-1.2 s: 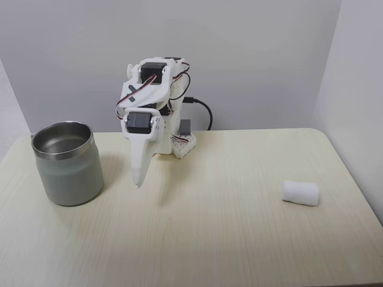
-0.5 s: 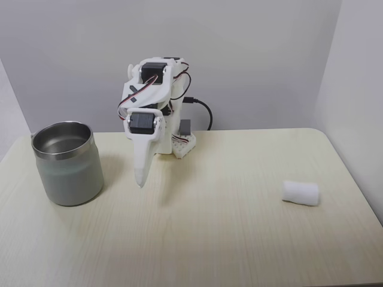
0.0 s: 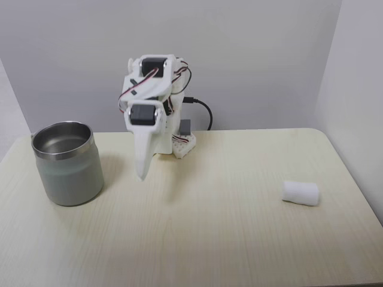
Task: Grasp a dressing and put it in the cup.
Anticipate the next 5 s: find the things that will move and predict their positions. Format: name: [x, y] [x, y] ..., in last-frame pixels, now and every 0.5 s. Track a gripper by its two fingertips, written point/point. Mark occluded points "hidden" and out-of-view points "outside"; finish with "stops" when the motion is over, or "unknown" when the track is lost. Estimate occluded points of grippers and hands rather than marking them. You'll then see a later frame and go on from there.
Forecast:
white rolled gauze dressing: [300, 193] [300, 193] [300, 193] [300, 193] [300, 193] [300, 193] [300, 193] [307, 193] [317, 191] [346, 164] [259, 109]
white robot gripper: [142, 181]/[142, 176] [157, 139]/[157, 136] [217, 131]/[204, 137] [278, 122]/[250, 138] [314, 131]/[282, 154] [311, 157]/[292, 185] [305, 175]/[292, 204] [311, 183]/[300, 205] [321, 188]/[312, 200] [359, 167]/[339, 176] [264, 117]/[251, 115]

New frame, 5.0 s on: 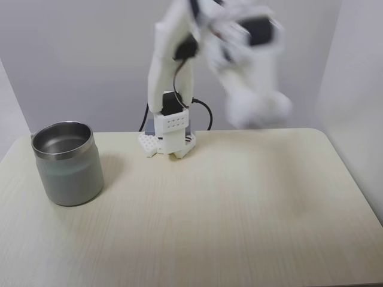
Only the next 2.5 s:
white rolled gauze dressing: [259, 109] [121, 72] [56, 89] [55, 112] [58, 120] hidden
white robot gripper: [264, 117]/[251, 115] [110, 77]/[120, 75] [36, 94]/[58, 92] [38, 116]/[57, 112] [41, 123]/[60, 119] [34, 118]/[62, 116]

